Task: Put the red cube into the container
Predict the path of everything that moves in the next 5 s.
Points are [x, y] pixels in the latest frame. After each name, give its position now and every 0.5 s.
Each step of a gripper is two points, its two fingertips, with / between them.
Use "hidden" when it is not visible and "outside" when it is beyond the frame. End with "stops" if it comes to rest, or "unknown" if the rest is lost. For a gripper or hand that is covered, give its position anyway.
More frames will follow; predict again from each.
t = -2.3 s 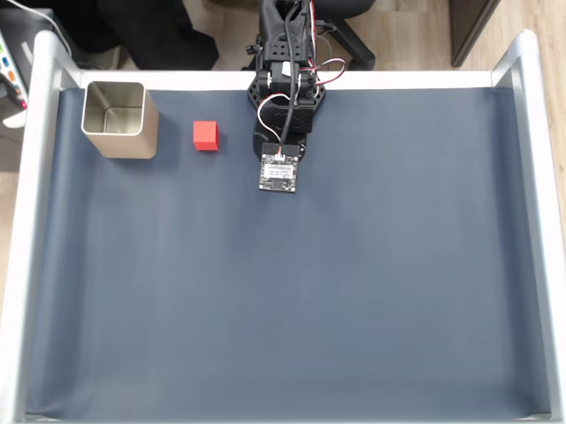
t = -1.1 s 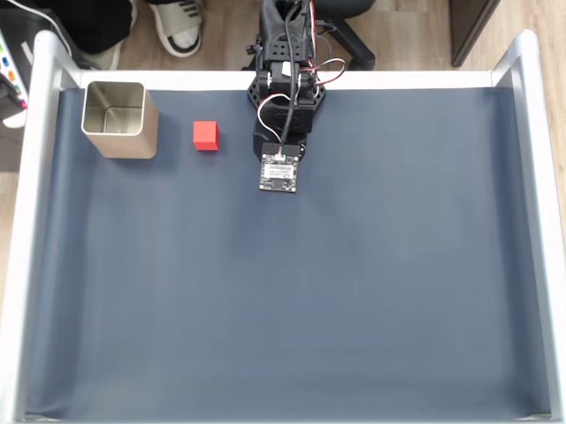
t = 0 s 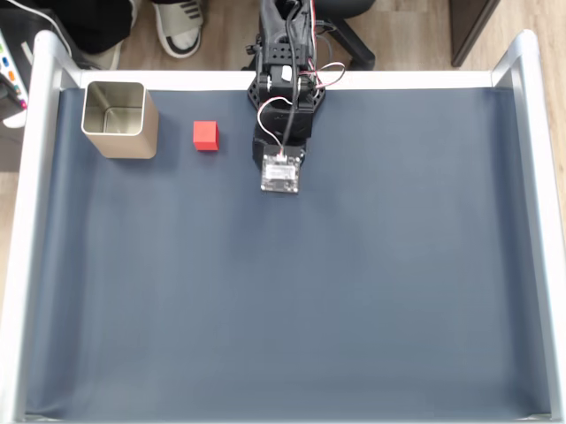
red cube: [205, 136] [205, 136] [205, 136] [205, 136] [205, 136] [205, 136] [205, 136] [207, 131] [178, 103] [143, 89] [119, 100]
gripper: [276, 188]/[276, 188] [258, 210]/[261, 211] [220, 171]/[226, 180] [204, 126]/[211, 156] [198, 118]/[204, 150] [196, 125]/[202, 157] [198, 127]/[204, 157] [199, 128]/[201, 141] [193, 102]/[195, 117] [142, 80]/[142, 95] [116, 96]/[115, 111]

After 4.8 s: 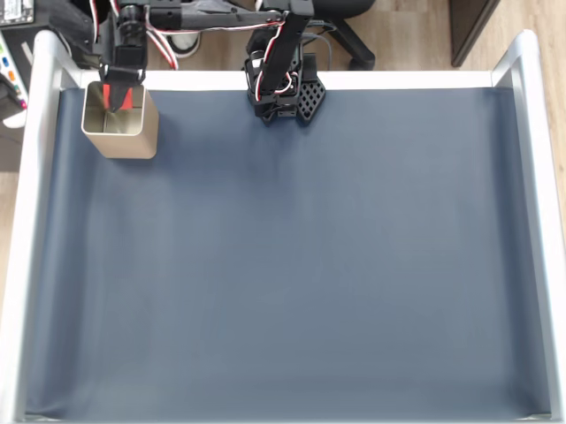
red cube: [118, 94] [121, 110] [121, 114] stops
gripper: [120, 89]/[119, 104] [119, 106]/[118, 120] [113, 110]/[111, 124] [109, 108]/[104, 130] [109, 108]/[103, 133] [109, 103]/[109, 104] [98, 140]/[98, 140] [228, 193]/[228, 193] [263, 197]/[263, 197] [273, 206]/[273, 206] [275, 187]/[275, 187]

